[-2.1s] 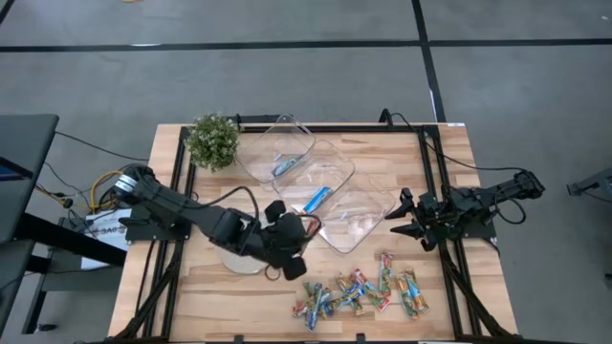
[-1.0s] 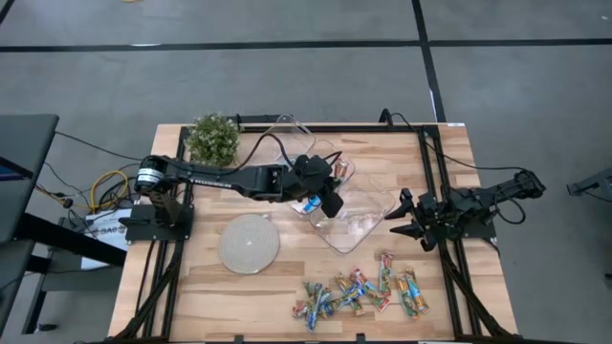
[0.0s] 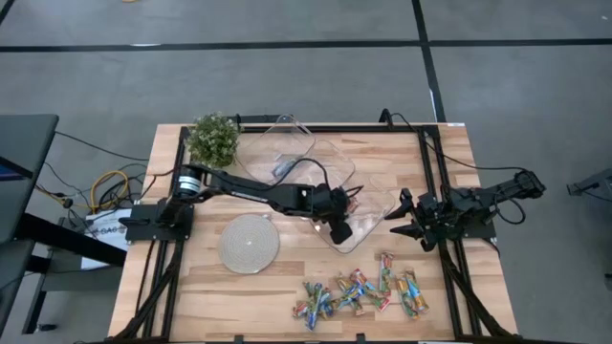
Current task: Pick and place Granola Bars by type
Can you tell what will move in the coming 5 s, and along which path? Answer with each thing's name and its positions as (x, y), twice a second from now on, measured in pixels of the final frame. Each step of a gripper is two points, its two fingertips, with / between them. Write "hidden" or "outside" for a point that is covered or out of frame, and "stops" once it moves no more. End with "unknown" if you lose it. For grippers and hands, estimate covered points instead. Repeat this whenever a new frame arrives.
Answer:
robot's left gripper: (346, 214)/(348, 216) (340, 209)/(341, 211) (338, 205)/(341, 212) (348, 201)/(352, 207) (370, 216)/(373, 223) (376, 259)/(374, 268) (358, 318)/(354, 328) (339, 340)/outside (312, 309)/(315, 318) (300, 306)/(304, 313) (307, 306)/(313, 313)

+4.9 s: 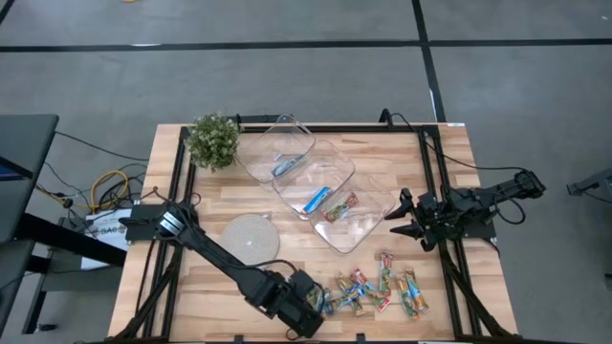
robot's left gripper: (303, 304)/(309, 310) (313, 303)/(319, 308) (311, 296)/(321, 306) (310, 292)/(322, 303) (310, 292)/(322, 303) (312, 299)/(323, 309) (312, 297)/(322, 307) (315, 300)/(319, 304) (317, 300)/(319, 304) (318, 299)/(320, 302) (324, 291)/(326, 294)

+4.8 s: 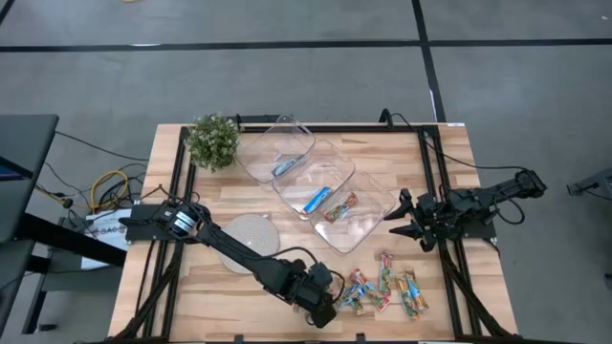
robot's left gripper: (322, 294)/(324, 297) (328, 286)/(331, 289) (323, 261)/(326, 265) (318, 243)/(320, 247) (317, 225)/(319, 229) (302, 172)/(305, 175) (278, 140)/(280, 143) (278, 143)/(280, 146) (277, 154)/(279, 157) stops

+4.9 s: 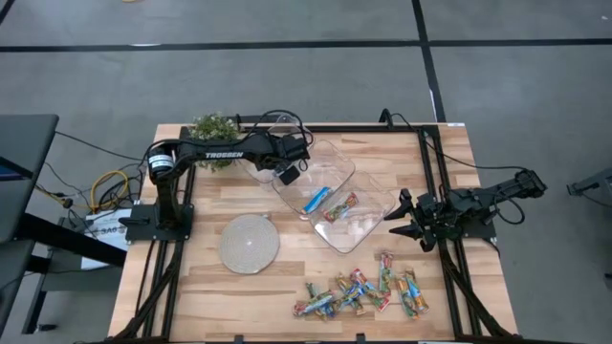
robot's left gripper: (276, 153)/(281, 159) (281, 150)/(287, 156) (299, 180)/(303, 188) (306, 243)/(304, 254) (293, 291)/(288, 302) (282, 322)/(277, 333) (288, 332)/(284, 342) (287, 310)/(285, 318) (293, 281)/(296, 289) (303, 295)/(304, 304) (306, 301)/(308, 311)

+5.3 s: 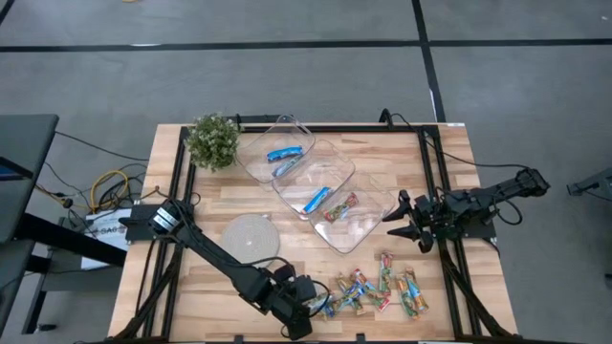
shiny red and green granola bar: (314, 303) (314, 303) (314, 303) (314, 303) (314, 303) (314, 303) (314, 303) (314, 304) (319, 305) (328, 296) (339, 275)
robot's left gripper: (307, 299)/(310, 309) (303, 299)/(306, 308) (303, 300)/(307, 309) (305, 302)/(308, 311) (303, 303)/(307, 314) (302, 301)/(308, 318) (301, 296)/(306, 312) (302, 301)/(304, 308) (308, 311)/(309, 315) (316, 303)/(317, 307) (324, 280)/(326, 284)

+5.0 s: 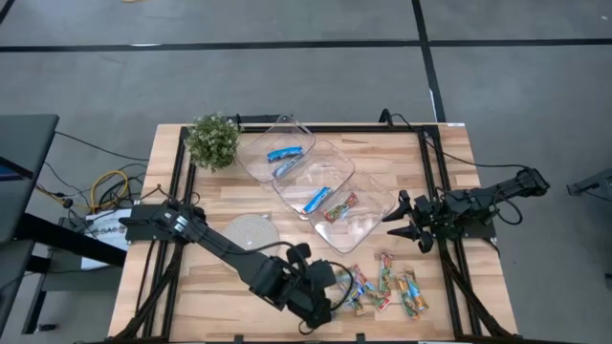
shiny red and green granola bar: (339, 275) (338, 271) (342, 249) (346, 227) (350, 205) (349, 210) (347, 215) (345, 220) (342, 225) stops
robot's left gripper: (324, 280)/(326, 284) (322, 272)/(323, 276) (322, 274)/(323, 278) (330, 246)/(332, 250) (339, 209)/(341, 212) (340, 202)/(342, 205) (339, 219)/(342, 221) (335, 218)/(337, 220) (334, 219)/(337, 223) (334, 218)/(340, 224) (342, 214)/(346, 222)

